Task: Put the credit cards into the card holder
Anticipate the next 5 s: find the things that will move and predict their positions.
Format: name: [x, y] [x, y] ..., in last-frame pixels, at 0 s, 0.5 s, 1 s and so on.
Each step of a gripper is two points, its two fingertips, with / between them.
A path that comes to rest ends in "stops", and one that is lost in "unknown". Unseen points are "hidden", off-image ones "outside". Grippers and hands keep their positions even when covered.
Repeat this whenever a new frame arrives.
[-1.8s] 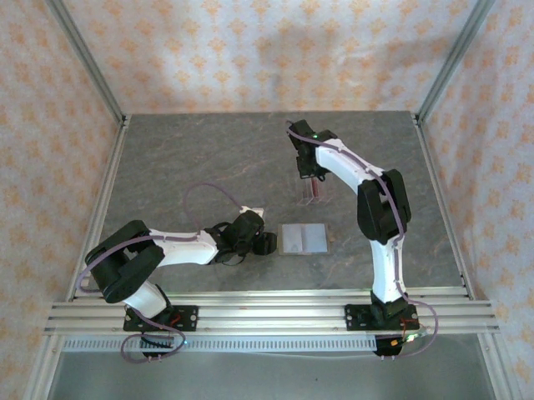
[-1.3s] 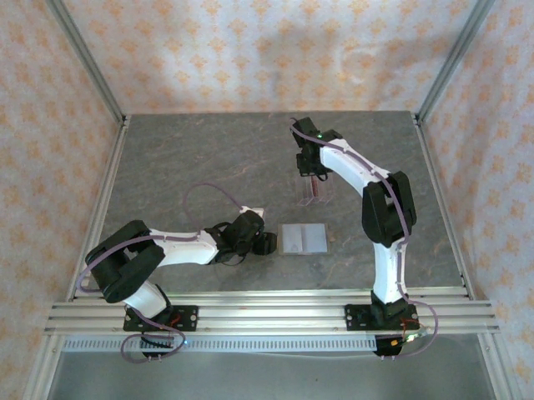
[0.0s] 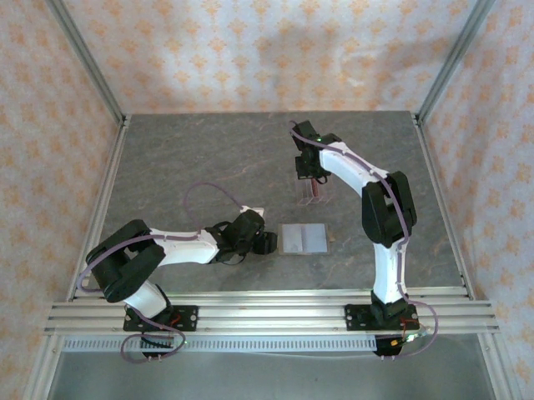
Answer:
red credit card: [315, 187] [319, 188] [321, 189] [321, 190] [317, 189] [313, 188] [308, 189] stops
red credit card: [314, 188] [317, 189] [319, 190] [320, 191] [315, 190] [311, 189] [306, 191] stops
robot's right gripper: [311, 173]/[313, 173] [317, 173]/[318, 173] [325, 175]/[326, 175] [329, 180]/[331, 181] [324, 179]/[328, 180] [318, 179]/[325, 180] [309, 179]/[318, 181] [303, 181]/[312, 183] [300, 183]/[308, 184] [303, 185]/[305, 185] [304, 184]/[304, 184]

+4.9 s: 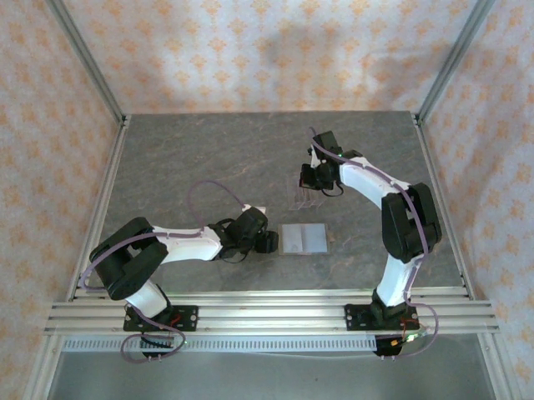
clear plastic card stand: [305, 192] [303, 194] [302, 195] [304, 197] [306, 198] [307, 198] [307, 198] [308, 198] [311, 198] [314, 198] [317, 198]
red credit card: [306, 190] [305, 191] [307, 193] [308, 195] [310, 195] [311, 194] [314, 193] [315, 194] [318, 195] [321, 196] [323, 195]
red credit card: [305, 191] [304, 192] [306, 193] [307, 196] [309, 196] [310, 196] [312, 195] [314, 195] [316, 195] [319, 196] [321, 196]
robot's left gripper: [261, 239]/[276, 241] [267, 234]/[282, 235] [275, 216]/[290, 216] [298, 198]/[298, 198] [301, 197]/[301, 197] [308, 187]/[308, 187] [308, 193]/[308, 193] [311, 194]/[311, 194] [317, 193]/[317, 193] [320, 197]/[320, 197] [321, 196]/[321, 196]
robot's right gripper: [304, 184]/[304, 184] [309, 184]/[309, 184] [310, 186]/[310, 186] [314, 188]/[314, 188] [315, 189]/[315, 189] [316, 189]/[316, 189] [318, 186]/[318, 186] [320, 188]/[320, 188] [323, 189]/[323, 189] [324, 190]/[324, 190] [326, 188]/[327, 188]

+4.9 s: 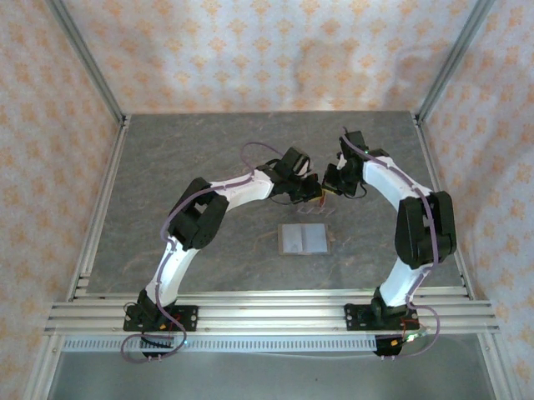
red credit card: [323, 195] [324, 194] [325, 193] [327, 192] [330, 192] [320, 206] [309, 223] [308, 224] [308, 224] [307, 229] [307, 234]
robot's left gripper: [321, 196]/[321, 196] [321, 196]/[321, 196] [321, 196]/[321, 196] [321, 195]/[321, 195] [317, 194]/[317, 194] [287, 204]/[290, 203] [281, 231]/[289, 232] [279, 234]/[287, 235] stops
robot's right gripper: [325, 189]/[327, 189] [327, 187]/[327, 187] [331, 185]/[331, 185] [335, 183]/[335, 183] [338, 185]/[338, 185] [327, 201]/[327, 201] [314, 220]/[314, 220] [314, 221]/[314, 221] [315, 220]/[315, 220] [314, 226]/[314, 226] [316, 233]/[316, 233]

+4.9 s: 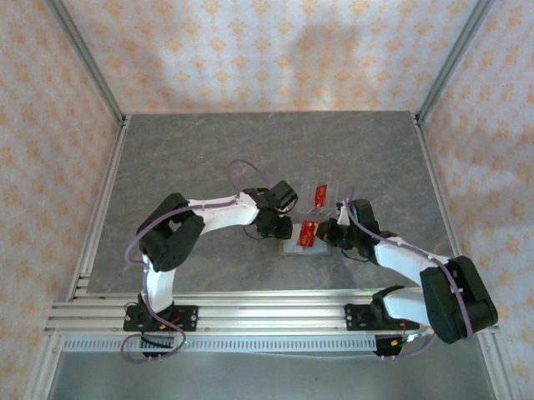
red credit card: [308, 233] [305, 238] [303, 236] [302, 234] [299, 233] stops
robot's right gripper: [316, 231]/[316, 231] [315, 236]/[315, 236] [314, 238]/[314, 238] [311, 233]/[311, 233] [306, 231]/[309, 233] [303, 230]/[306, 232] [301, 230]/[305, 233] [299, 229]/[301, 231] [300, 231]/[301, 231] [302, 232]/[302, 232] [305, 235]/[305, 235]

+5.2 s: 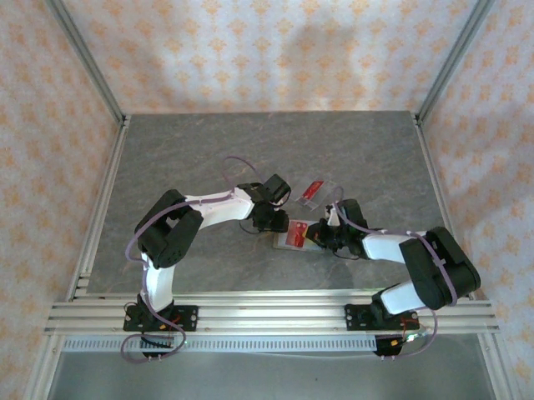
red credit card: [296, 234] [294, 234] [292, 234] [290, 234] [289, 235] [286, 236] [286, 235] [285, 235] [283, 236] [281, 235] [279, 234]
robot's left gripper: [274, 229]/[283, 229] [274, 229]/[284, 230] [274, 229]/[283, 229] [266, 230]/[273, 229] [267, 230]/[274, 230] [266, 231]/[274, 231] [265, 225]/[270, 224] [265, 233]/[265, 233] stops
robot's right gripper: [305, 235]/[305, 235] [302, 234]/[302, 234] [300, 234]/[300, 234] [299, 235]/[299, 235] [298, 236]/[298, 236] [295, 235]/[295, 235] [294, 235]/[294, 235] [294, 234]/[294, 234] [292, 236]/[292, 236] [287, 235]/[287, 235] [286, 234]/[288, 235]

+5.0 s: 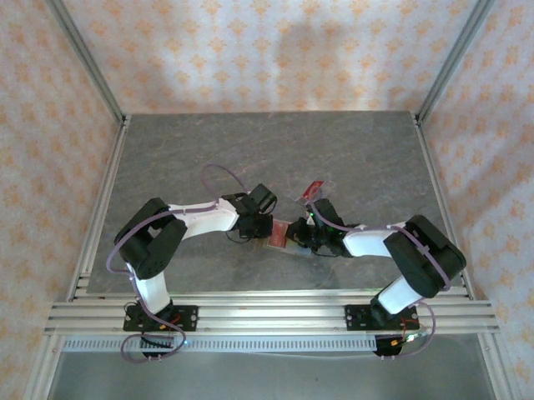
robot's right gripper: [286, 234]/[288, 235] [291, 232]/[300, 236] [298, 224]/[309, 227] [302, 231]/[313, 232] [300, 223]/[310, 224] [301, 230]/[309, 231] [302, 231]/[302, 231] [293, 225]/[293, 225] [276, 222]/[284, 224] [278, 210]/[294, 212] [297, 224]/[304, 226]

